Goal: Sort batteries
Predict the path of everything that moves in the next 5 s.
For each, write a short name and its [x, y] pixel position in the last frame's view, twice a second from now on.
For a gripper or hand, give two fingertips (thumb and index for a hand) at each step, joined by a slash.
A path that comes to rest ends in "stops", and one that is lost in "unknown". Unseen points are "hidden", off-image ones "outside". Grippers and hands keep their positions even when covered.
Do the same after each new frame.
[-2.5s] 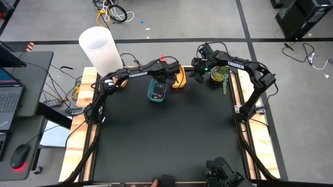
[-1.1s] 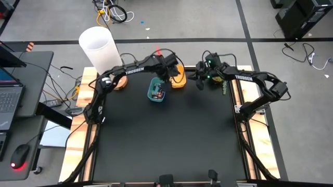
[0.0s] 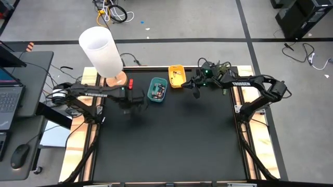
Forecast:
left gripper: [130, 112]/[132, 111] [118, 117]/[120, 117] [108, 120]/[110, 122] [106, 119]/[108, 121] [105, 117]/[107, 121] [104, 117]/[106, 121] [104, 117]/[106, 120] [103, 118]/[106, 120] [102, 119]/[106, 121] stops
right gripper: [181, 85]/[181, 86] [178, 93]/[178, 95] [176, 100]/[176, 102] [175, 104]/[175, 106] [174, 110]/[174, 112] [174, 111]/[174, 113] [173, 112]/[173, 113] [173, 113]/[173, 114] [173, 114]/[173, 115] [173, 116]/[173, 117] [173, 117]/[173, 118]

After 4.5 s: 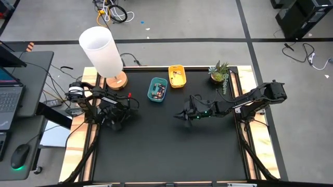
small silver battery: [103, 121] [103, 122] [104, 124] [105, 124] [106, 121] [116, 118] [152, 98] [173, 76] [175, 77] [178, 77] [179, 79]
left gripper: [101, 120]/[105, 122] [102, 121]/[105, 123] [104, 122]/[106, 125] [105, 122]/[106, 125] [105, 120]/[107, 123] [116, 117]/[117, 119] [151, 97]/[153, 99] [173, 75]/[174, 78] [172, 73]/[174, 77] [171, 71]/[173, 76] [156, 92]/[158, 95]
right gripper: [173, 116]/[173, 117] [173, 117]/[173, 118] [173, 118]/[173, 119] [173, 118]/[173, 119] [173, 118]/[173, 119] [173, 118]/[173, 119] [174, 116]/[174, 117] [176, 115]/[176, 116] [177, 109]/[178, 110] [178, 103]/[179, 104] [177, 103]/[178, 105]

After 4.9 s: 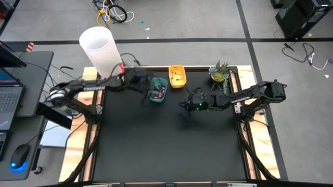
teal plastic bin: [158, 90] [159, 88] [160, 86] [161, 82] [162, 78] stops
left gripper: [156, 91]/[158, 95] [156, 93]/[158, 96] [156, 94]/[158, 97] [157, 93]/[159, 94] [160, 89]/[162, 90] [155, 89]/[157, 89] [148, 90]/[149, 89] [144, 92]/[144, 90] [144, 96]/[144, 95] [141, 100]/[141, 98] [137, 101]/[137, 100]
right gripper: [177, 103]/[178, 105] [176, 104]/[177, 105] [175, 104]/[176, 105] [178, 101]/[178, 102] [182, 96]/[183, 97] [183, 95]/[183, 97] [182, 96]/[183, 98] [184, 96]/[184, 97] [194, 98]/[194, 99] [203, 103]/[203, 104] [206, 103]/[206, 105]

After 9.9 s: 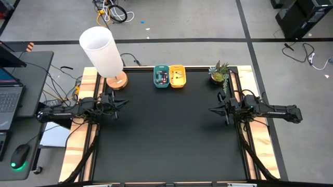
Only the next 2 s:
human hand: outside outside [8, 168]/[21, 158] [9, 159]/[22, 148] [7, 157]/[19, 146]

